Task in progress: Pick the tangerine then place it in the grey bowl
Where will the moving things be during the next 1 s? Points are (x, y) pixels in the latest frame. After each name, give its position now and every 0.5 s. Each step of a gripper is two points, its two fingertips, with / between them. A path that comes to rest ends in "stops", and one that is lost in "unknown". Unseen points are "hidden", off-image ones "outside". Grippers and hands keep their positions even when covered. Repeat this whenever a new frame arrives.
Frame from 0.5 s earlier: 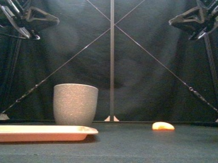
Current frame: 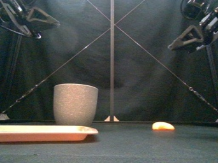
robot's right gripper: (172, 42)/(171, 43) (170, 58)/(166, 69) (157, 101)/(156, 104)

